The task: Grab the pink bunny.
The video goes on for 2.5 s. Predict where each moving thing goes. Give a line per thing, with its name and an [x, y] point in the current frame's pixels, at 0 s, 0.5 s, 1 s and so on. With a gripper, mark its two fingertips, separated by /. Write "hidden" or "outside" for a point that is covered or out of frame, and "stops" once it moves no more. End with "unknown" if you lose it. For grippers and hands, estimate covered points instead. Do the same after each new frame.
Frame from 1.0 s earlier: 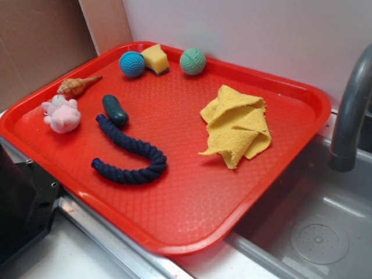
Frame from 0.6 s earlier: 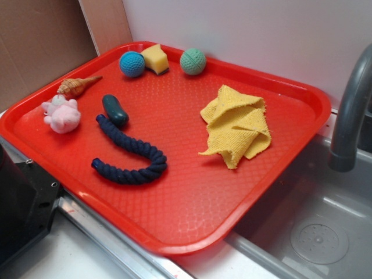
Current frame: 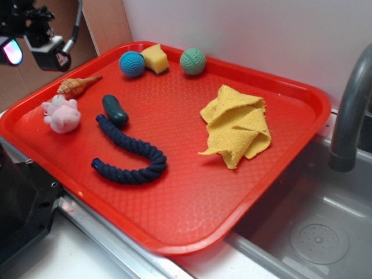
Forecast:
pink plush bunny: [62, 115] [62, 115] [57, 116] [54, 106] [50, 48] [46, 1]
robot's right gripper: [19, 62]/[59, 67] [41, 98]/[81, 96] [52, 122]/[91, 118] [46, 128]/[78, 126] [43, 90]/[66, 92] outside

